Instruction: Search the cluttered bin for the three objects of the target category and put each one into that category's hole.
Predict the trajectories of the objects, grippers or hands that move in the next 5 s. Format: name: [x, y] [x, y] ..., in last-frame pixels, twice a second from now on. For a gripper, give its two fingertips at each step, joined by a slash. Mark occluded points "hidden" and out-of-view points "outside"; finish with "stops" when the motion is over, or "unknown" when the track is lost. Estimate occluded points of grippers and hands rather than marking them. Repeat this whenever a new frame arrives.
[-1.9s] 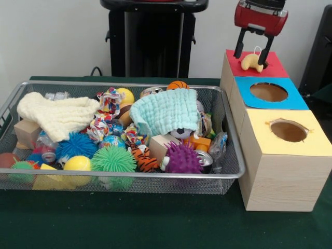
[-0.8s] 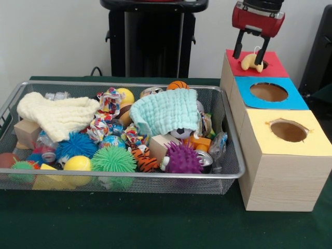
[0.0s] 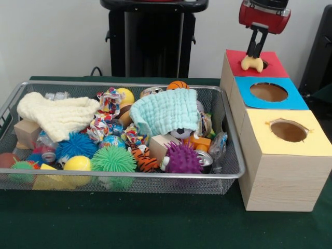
gripper: [249, 55]/[249, 55] [254, 54]/[254, 54] [254, 53]/[254, 53] [241, 55]/[241, 55] [211, 59]/[211, 59] [198, 71]/[198, 71] [195, 96]/[195, 96] [190, 117]/[190, 117] [165, 124]/[165, 124] [151, 125]/[151, 125] [158, 128]/[137, 124]

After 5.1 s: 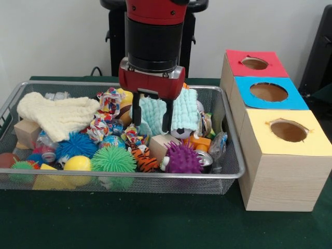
orange plush tiger: [144, 159] [144, 159] [144, 159] [144, 159] [144, 159] [144, 159] [144, 159] [144, 159] [140, 160] [136, 160] [137, 159]
gripper: [159, 129]/[137, 125] [156, 133]/[134, 129] [152, 134]/[130, 131] [144, 141]/[123, 138] [146, 151]/[125, 148] [151, 155]/[130, 152] [158, 156]/[139, 153] [146, 154]/[127, 152] [132, 158]/[113, 155] [122, 167]/[104, 164] [123, 165]/[104, 162]

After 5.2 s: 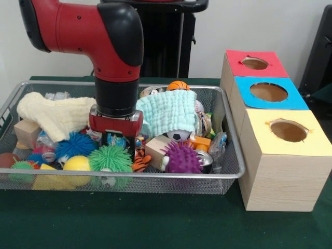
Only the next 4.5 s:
orange plush tiger: [138, 159] [141, 160] [141, 160] [143, 160] [146, 159] [148, 157] [154, 129] [175, 89] [204, 51] [227, 43]
gripper: [125, 162]/[106, 159] [133, 155]/[115, 153] [142, 153]/[123, 151] [147, 161]/[129, 160] [146, 167]/[142, 167] [146, 166]/[144, 166] [151, 136]/[148, 136] [168, 85]/[166, 85] [200, 58]/[198, 57] [223, 49]/[220, 49]

